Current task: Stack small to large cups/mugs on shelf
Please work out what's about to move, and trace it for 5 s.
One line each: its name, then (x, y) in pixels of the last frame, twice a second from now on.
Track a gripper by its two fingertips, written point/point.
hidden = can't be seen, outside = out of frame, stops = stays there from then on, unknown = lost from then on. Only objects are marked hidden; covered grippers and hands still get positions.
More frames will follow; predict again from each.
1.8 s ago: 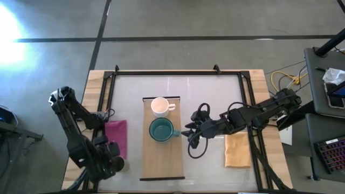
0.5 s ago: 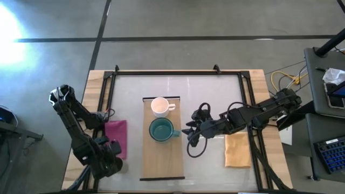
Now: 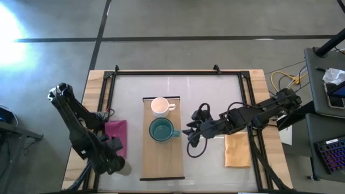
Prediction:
dark olive cup: (120, 165) (122, 158) (149, 154) (153, 160) (155, 156) (157, 157) (159, 157) stops
robot's left gripper: (118, 160)/(118, 160) (119, 150)/(119, 150) (147, 145)/(147, 145) (153, 151)/(153, 151) (157, 147)/(157, 147) (160, 149)/(160, 149) (161, 149)/(161, 149) (161, 149)/(161, 149) (160, 148)/(161, 150) (159, 147)/(160, 152) (156, 148)/(158, 152)
robot's right gripper: (183, 131)/(187, 126) (188, 129)/(192, 123) (188, 146)/(191, 139) (178, 157)/(179, 155) (174, 161)/(174, 161) (174, 163)/(174, 163) (173, 163)/(173, 163) (173, 162)/(173, 162) (173, 161)/(173, 161) (172, 162)/(172, 162) (169, 162)/(169, 162)

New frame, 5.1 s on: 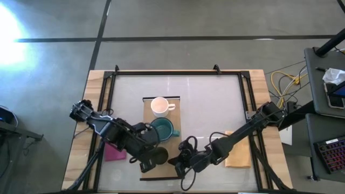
robot's left gripper: (156, 148)/(157, 153) (154, 145)/(155, 150) (136, 160)/(131, 166) (140, 162)/(135, 167) (133, 110)/(130, 115) (122, 107)/(120, 111) (118, 108)/(117, 112) (126, 113)/(125, 116) (131, 114)/(130, 118) stops
robot's right gripper: (169, 162)/(169, 162) (169, 159)/(169, 159) (194, 147)/(194, 147) (192, 171)/(192, 171) (197, 117)/(197, 117) (211, 114)/(211, 114) (220, 114)/(220, 114) (224, 114)/(224, 114) (233, 111)/(233, 111) (230, 112)/(230, 112) (230, 112)/(230, 112)

